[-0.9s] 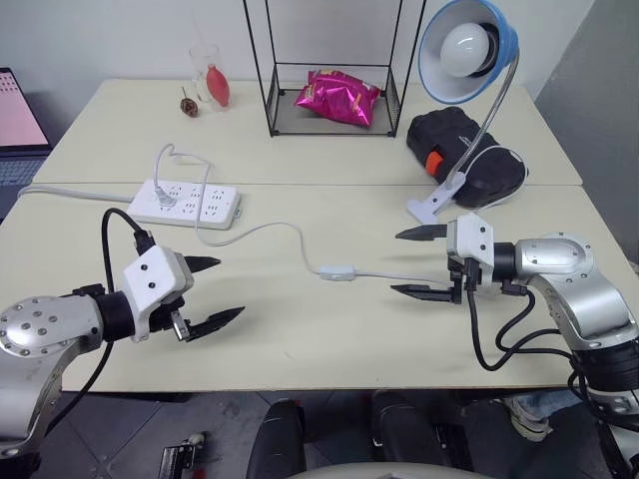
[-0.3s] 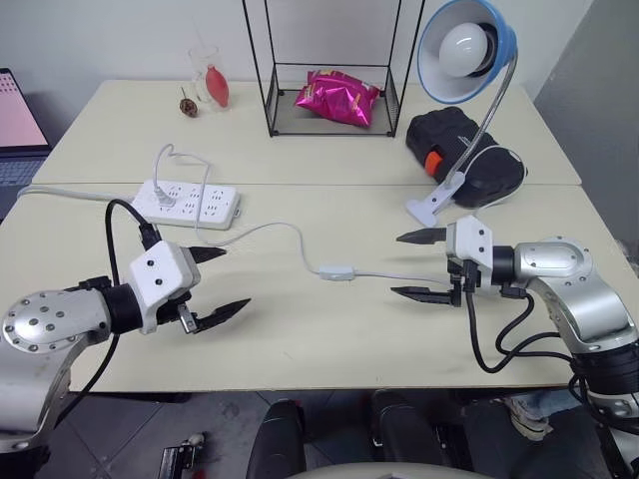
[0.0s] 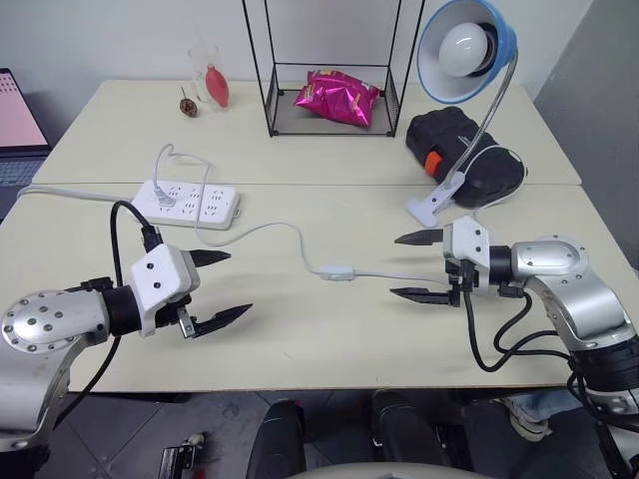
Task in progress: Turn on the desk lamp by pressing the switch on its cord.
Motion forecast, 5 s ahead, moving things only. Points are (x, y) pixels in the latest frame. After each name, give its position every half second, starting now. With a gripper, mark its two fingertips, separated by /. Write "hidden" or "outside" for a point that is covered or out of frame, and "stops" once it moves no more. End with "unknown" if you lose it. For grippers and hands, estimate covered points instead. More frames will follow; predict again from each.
white inline cord switch: (336, 272) (336, 272) (336, 272) (335, 270) (320, 272) (310, 273) (307, 272) (310, 273) (309, 273) (310, 272) (312, 259)
left gripper: (231, 255)/(253, 304) (241, 273)/(258, 324) (245, 280)/(259, 332) (248, 273)/(264, 324) (278, 255)/(290, 304) (299, 243)/(309, 291) (304, 251)/(312, 285) (309, 266)/(312, 282) (310, 264)/(312, 283) (290, 257)/(297, 295) (261, 263)/(273, 306)
right gripper: (394, 242)/(389, 290) (365, 247)/(361, 289) (349, 255)/(346, 284) (343, 264)/(341, 276) (328, 266)/(328, 278) (318, 267)/(318, 279) (315, 266)/(315, 279) (317, 267)/(318, 279) (316, 267)/(317, 280) (316, 265)/(317, 277) (318, 252)/(318, 264)

